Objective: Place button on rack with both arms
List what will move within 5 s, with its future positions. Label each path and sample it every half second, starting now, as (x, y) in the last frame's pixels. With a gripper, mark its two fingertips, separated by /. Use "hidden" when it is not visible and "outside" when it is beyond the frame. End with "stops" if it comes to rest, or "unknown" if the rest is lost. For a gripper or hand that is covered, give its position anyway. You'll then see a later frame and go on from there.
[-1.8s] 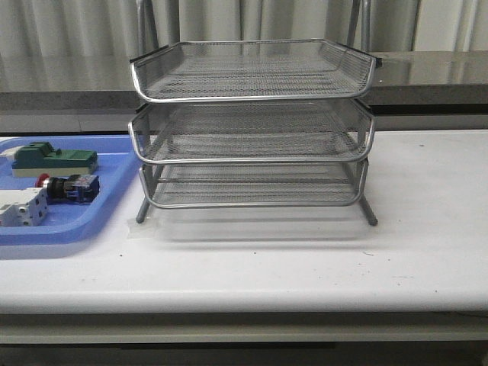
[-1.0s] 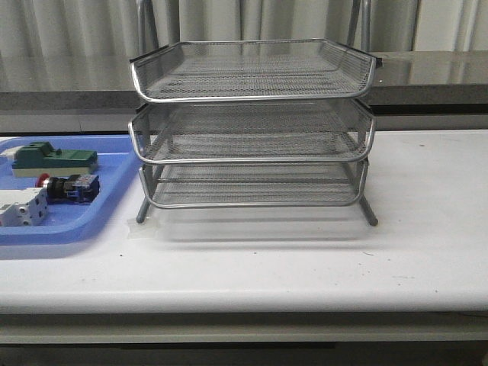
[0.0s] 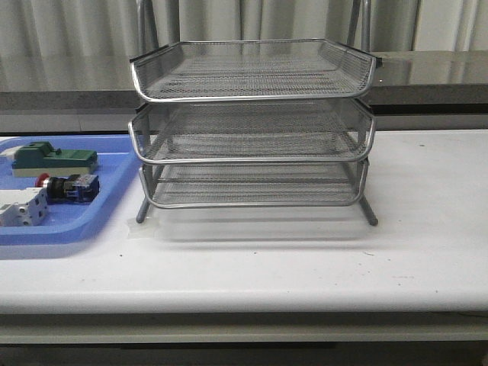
silver mesh tray: (252, 133) (252, 133) (252, 133) (252, 133) (252, 133) (252, 133) (252, 133) (251, 137) (251, 142) (254, 164) (256, 180)
robot's right gripper: outside outside (454, 102)/outside (359, 133)/(393, 155) (342, 140)/(374, 160) (344, 146)/(374, 165) (351, 153)/(364, 161) (349, 155)/(361, 163) (351, 169)/(363, 177) (393, 212)/(409, 222) (410, 238)/(437, 254)

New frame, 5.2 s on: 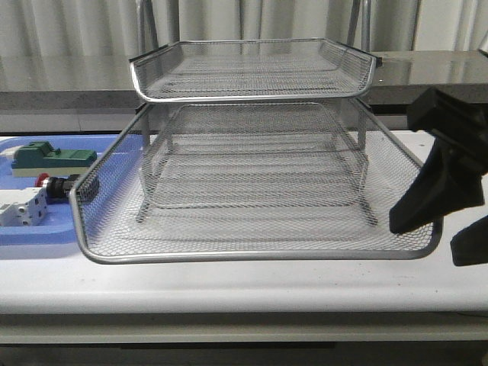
robot's right gripper: (401, 231)/(454, 261) (483, 155)/outside outside outside outside stops

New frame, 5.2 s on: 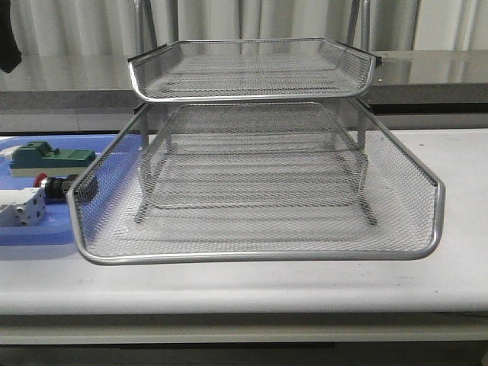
red push button switch: (68, 188) (68, 188) (68, 188) (68, 188) (68, 188) (68, 188) (66, 187) (31, 135) (8, 45) (89, 32) (208, 103)
robot's left gripper: outside (26, 74)/(54, 94) (59, 136)/(65, 157) (70, 148)/(72, 171) (76, 175)/(78, 199) (82, 177)/(84, 198) (83, 189)/(85, 202) (56, 134)/(58, 145) (24, 45)/(30, 55) (113, 20)/(115, 30) (256, 100)/(258, 115)

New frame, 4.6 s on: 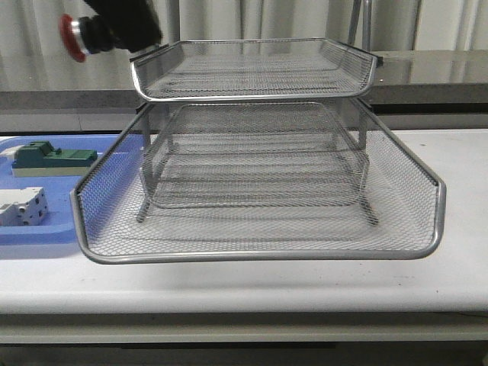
red push button switch: (109, 34) (233, 120) (249, 163) stops
robot's left gripper: (145, 28)/(146, 39) (271, 113)/(274, 129) (281, 138)/(287, 165) (275, 106)/(291, 129) outside outside outside outside outside outside outside

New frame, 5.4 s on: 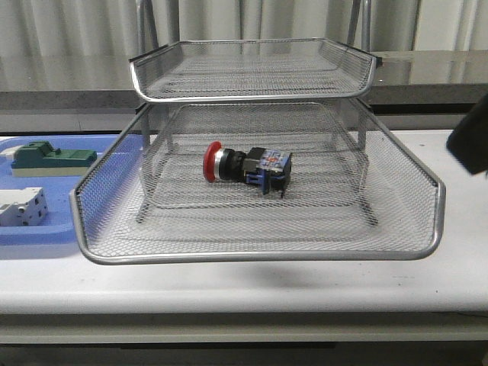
red push button switch: (249, 167) (249, 167) (249, 167) (246, 134) (247, 123) stops
silver mesh tray: (256, 181) (256, 181) (256, 181) (252, 148) (252, 136) stops
robot's right gripper: (465, 163)/(465, 163) (334, 283)/(334, 283) (305, 306)/(305, 306) (289, 223)/(289, 223) (277, 192)/(277, 192) (296, 139)/(296, 139) outside outside outside outside outside

